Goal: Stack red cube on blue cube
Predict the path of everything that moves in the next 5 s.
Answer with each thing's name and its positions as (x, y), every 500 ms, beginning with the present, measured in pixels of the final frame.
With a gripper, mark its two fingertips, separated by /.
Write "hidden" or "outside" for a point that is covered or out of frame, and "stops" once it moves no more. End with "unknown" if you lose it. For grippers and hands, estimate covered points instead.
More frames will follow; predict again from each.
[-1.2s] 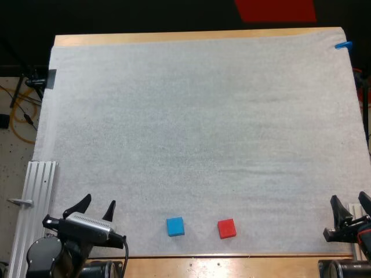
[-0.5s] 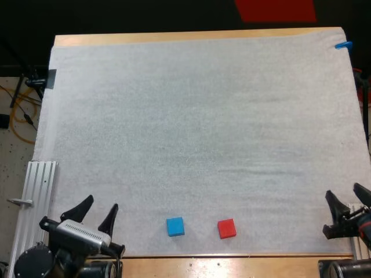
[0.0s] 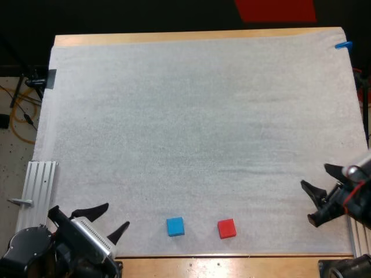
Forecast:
robot's left gripper: (107, 210)/(127, 225) (118, 223)/(134, 242) stops
robot's right gripper: (303, 187)/(322, 165) (267, 195)/(274, 167) (246, 228)/(239, 196) (238, 228)/(228, 199) (234, 233)/(222, 206) (232, 235)/(220, 210) (232, 237)/(220, 212) (230, 231)/(222, 215) (212, 207)/(204, 190) (191, 217)/(183, 201) (175, 226)/(167, 209)

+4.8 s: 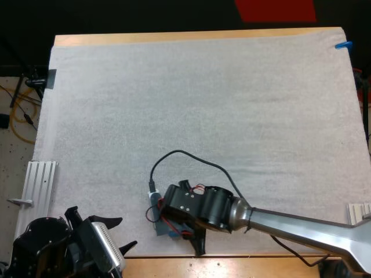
robot's left gripper: (118, 223)/(134, 243) (118, 223)/(134, 243) (118, 223)/(134, 243) (119, 223)/(134, 243) (119, 223)/(134, 243) (125, 189)/(143, 208) (105, 120)/(127, 129) (79, 114)/(102, 117) (88, 131)/(111, 137) (89, 193)/(114, 202) (99, 209)/(121, 216)
robot's right gripper: (184, 227)/(175, 211) (173, 228)/(165, 212) (175, 230)/(167, 215) (176, 231)/(169, 215) (172, 231)/(163, 204) (181, 173)/(183, 144) (250, 99)/(267, 77) (334, 79)/(361, 66) (338, 126)/(369, 112) (332, 179)/(365, 165) (330, 198)/(362, 186)

